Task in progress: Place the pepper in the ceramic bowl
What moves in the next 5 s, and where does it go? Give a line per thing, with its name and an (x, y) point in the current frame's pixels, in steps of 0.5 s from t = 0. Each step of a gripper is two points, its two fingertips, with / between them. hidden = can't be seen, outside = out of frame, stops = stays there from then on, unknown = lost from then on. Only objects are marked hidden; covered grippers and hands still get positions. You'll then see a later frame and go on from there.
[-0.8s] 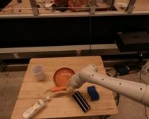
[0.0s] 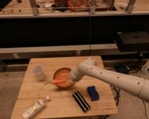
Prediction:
orange pepper: (60, 81) (60, 80) (60, 78) (60, 77) (60, 76) (60, 76) (60, 75) stops
robot's right gripper: (67, 80)/(67, 79) (67, 78)/(67, 77) (67, 77)/(67, 76) (67, 76)/(67, 75) (67, 75)/(67, 74) (66, 75)/(66, 74) (66, 74)/(66, 73) (66, 74)/(66, 73) (66, 73)/(66, 72) (66, 73)/(66, 72) (66, 74)/(66, 70)

